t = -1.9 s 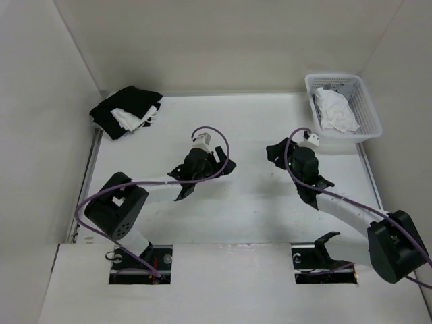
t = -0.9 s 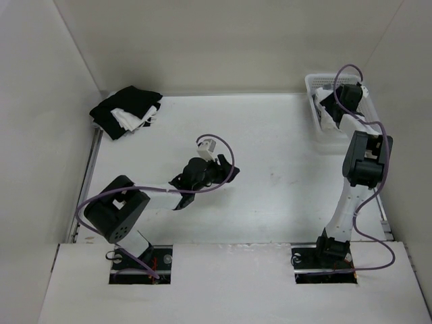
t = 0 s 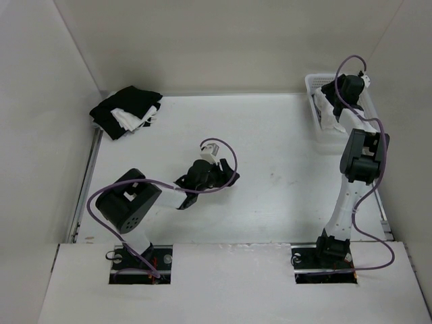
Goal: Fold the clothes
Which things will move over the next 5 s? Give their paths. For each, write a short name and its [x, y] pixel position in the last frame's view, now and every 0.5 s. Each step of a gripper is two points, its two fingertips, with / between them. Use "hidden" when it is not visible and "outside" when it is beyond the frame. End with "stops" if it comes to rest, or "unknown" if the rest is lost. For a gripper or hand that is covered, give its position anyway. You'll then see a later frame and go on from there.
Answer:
white camisole: [333, 111] [333, 112] [332, 93] [285, 144] [244, 198] [233, 214] [233, 214] [233, 214] [233, 214] [237, 206] [250, 195]
robot's left gripper: [229, 174]/[239, 175] [230, 175]/[240, 175] [231, 174]/[241, 174] [205, 156]/[214, 153] [168, 155]/[178, 149] [182, 187]/[191, 184] [178, 194]/[187, 191] [187, 190]/[189, 189] [183, 184]/[185, 184] [183, 183]/[185, 183] [187, 169]/[189, 169]
robot's right gripper: [324, 87]/[330, 94] [323, 102]/[323, 102] [352, 67]/[352, 67] [332, 52]/[332, 52] [216, 193]/[226, 188] [245, 181]/[254, 182] [233, 186]/[242, 185] [224, 199]/[235, 196] [215, 207]/[225, 204] [224, 204]/[224, 204] [275, 161]/[275, 161]

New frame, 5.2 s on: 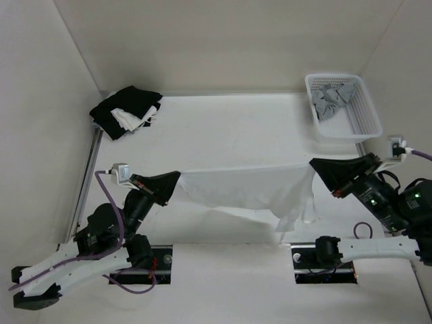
white camisole: [257, 190] [236, 185] [229, 183] [226, 183] [224, 183] [222, 181] [220, 178] [218, 175] [225, 171] [217, 160] [224, 87]
robot's left gripper: [177, 171]/[179, 171] [193, 177]/[195, 177] [170, 179]/[172, 178] [166, 189]/[167, 187] [171, 194]/[173, 192] [177, 195]/[178, 194] [177, 196]/[179, 194] [176, 187]/[177, 186] [154, 137]/[155, 136] [161, 121]/[163, 120] [152, 73]/[153, 72]
robot's right gripper: [310, 157]/[310, 157] [238, 90]/[240, 91] [236, 144]/[236, 144] [243, 219]/[253, 220] [253, 210]/[253, 210] [246, 224]/[252, 225] [241, 227]/[245, 228] [248, 211]/[248, 211] [293, 149]/[293, 149] [275, 118]/[275, 118] [277, 61]/[277, 61]

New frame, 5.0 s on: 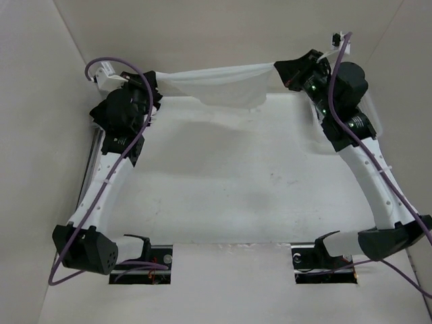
white camisole: [225, 85] [214, 142] [211, 174] [210, 165] [211, 156] [211, 155] [211, 155] [211, 155] [211, 155] [212, 162] [206, 184]
robot's left gripper: [151, 73]/[153, 71] [164, 168]/[165, 167] [168, 189]/[169, 188] [161, 159]/[163, 158] [168, 135]/[169, 133] [164, 157]/[168, 153] [167, 174]/[172, 170] [170, 170]/[172, 169] [170, 170]/[172, 168] [165, 158]/[166, 157] [152, 166]/[153, 165]
robot's right gripper: [277, 62]/[277, 62] [263, 166]/[263, 166] [254, 203]/[254, 203] [256, 159]/[256, 159] [251, 133]/[251, 133] [255, 148]/[255, 148] [253, 165]/[257, 167] [251, 170]/[257, 173] [249, 171]/[249, 171] [260, 164]/[260, 164] [270, 184]/[270, 184]

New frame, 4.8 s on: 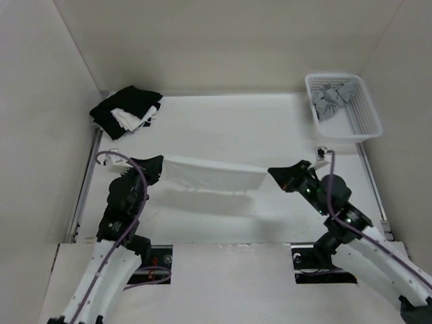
white camisole: [213, 175] [190, 204] [180, 214] [181, 212] [194, 205] [207, 198] [208, 211] [213, 183] [213, 161] [209, 165] [207, 169]
robot's left gripper: [159, 156]/[161, 155] [162, 173]/[164, 172] [158, 169]/[159, 168] [159, 170]/[160, 169] [160, 162]/[162, 161] [156, 147]/[157, 146] [159, 176]/[161, 175] [172, 153]/[174, 152] [173, 141]/[174, 140] [163, 160]/[164, 158] [168, 156]/[170, 152]
robot's right gripper: [269, 168]/[269, 168] [261, 184]/[261, 184] [220, 217]/[228, 215] [213, 221]/[215, 221] [228, 187]/[228, 187] [270, 173]/[270, 173] [260, 202]/[260, 202] [254, 158]/[254, 158] [255, 150]/[255, 150] [243, 184]/[245, 184] [246, 183]/[246, 183]

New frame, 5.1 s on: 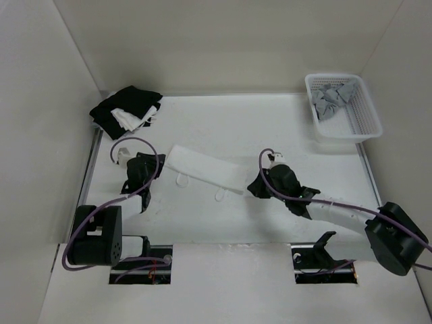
white camisole: [207, 169] [207, 169] [209, 170] [212, 171] [212, 172] [219, 176] [225, 178] [220, 177] stops
robot's left gripper: [162, 159]/[163, 155] [179, 152]/[182, 149] [176, 156]/[179, 152] [186, 155]/[188, 151] [189, 153]/[193, 150] [189, 160]/[193, 157] [196, 165]/[201, 163] [189, 162]/[194, 160] [185, 163]/[190, 160] [212, 162]/[217, 160] [200, 172]/[204, 169]
robot's right gripper: [248, 187]/[248, 187] [245, 174]/[245, 174] [249, 172]/[252, 174] [245, 188]/[246, 188] [248, 182]/[255, 185] [250, 184]/[250, 184] [257, 175]/[257, 175] [217, 161]/[217, 161] [204, 167]/[211, 167] [229, 170]/[229, 170] [234, 169]/[234, 169]

